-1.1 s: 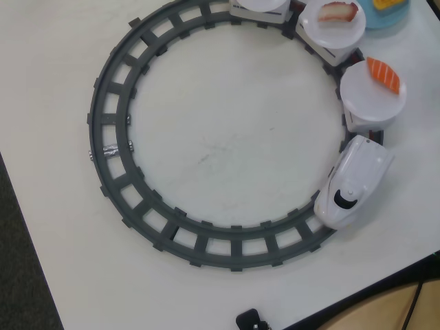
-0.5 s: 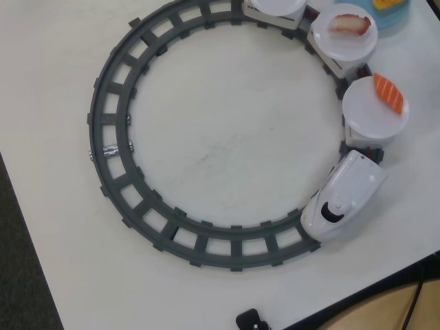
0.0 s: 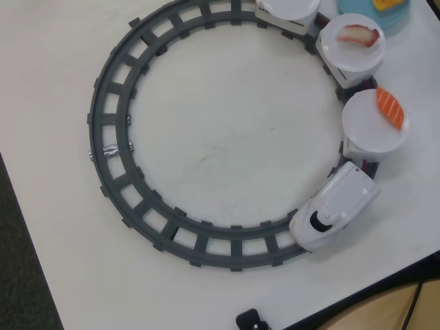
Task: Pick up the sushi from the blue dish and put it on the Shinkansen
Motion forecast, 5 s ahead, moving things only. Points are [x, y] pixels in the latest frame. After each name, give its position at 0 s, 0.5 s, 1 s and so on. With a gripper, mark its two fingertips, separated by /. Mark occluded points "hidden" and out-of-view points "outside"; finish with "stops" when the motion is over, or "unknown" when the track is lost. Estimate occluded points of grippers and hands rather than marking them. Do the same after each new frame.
white toy Shinkansen locomotive: [333, 206] [322, 216] [310, 225] [297, 232] [283, 237] [268, 241] [252, 244] [236, 244] [220, 244] [206, 243] [192, 239]
orange salmon sushi: [390, 108] [390, 123] [388, 138] [384, 153] [378, 168] [371, 183] [362, 197] [349, 208] [337, 220] [324, 230] [311, 239]
red and white octopus sushi: [358, 35] [366, 47] [373, 60] [377, 74] [380, 87] [382, 102] [383, 118] [380, 132] [377, 147] [373, 161] [367, 174]
train car with white plate: [375, 124] [373, 138] [369, 151] [364, 164] [358, 177] [351, 189] [340, 201] [328, 210] [317, 220] [304, 228] [291, 234]
train car with white plate: [351, 47] [358, 59] [364, 72] [369, 83] [373, 96] [375, 111] [375, 124] [372, 138] [368, 152] [364, 165] [359, 177]
train car with white plate: [288, 3] [300, 7] [312, 12] [323, 19] [333, 27] [343, 37] [352, 48] [358, 61] [364, 73] [369, 85] [373, 98]
white robot gripper: outside outside [385, 0]/[401, 10] [386, 0]/[401, 8] [386, 0]/[398, 8] [387, 0]/[396, 7] [388, 0]/[397, 7] [393, 0]/[401, 5] [397, 0]/[405, 3] [388, 21]/[398, 26] [365, 71]/[380, 81]

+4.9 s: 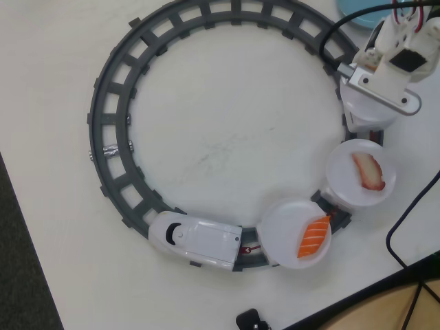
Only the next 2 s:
yellow egg sushi: hidden hidden [378, 120] [384, 132] [380, 143]
white toy Shinkansen locomotive: [195, 241] [181, 235] [169, 229] [157, 221] [146, 212]
orange salmon sushi: [313, 237] [298, 244] [282, 250] [265, 253] [247, 256]
red and white octopus sushi: [368, 171] [361, 185] [351, 197] [340, 208] [328, 219]
train car with white plate: [294, 233] [279, 239] [264, 243] [249, 244] [234, 245]
train car with white plate: [360, 174] [352, 187] [343, 198] [332, 209] [320, 218]
train car with white plate: [373, 96] [374, 110] [374, 123] [372, 136] [370, 149]
white robot gripper: [365, 64]/[380, 76] [365, 93]/[382, 100] [369, 113]/[388, 118] [374, 109]/[399, 122] [368, 80]/[408, 111]

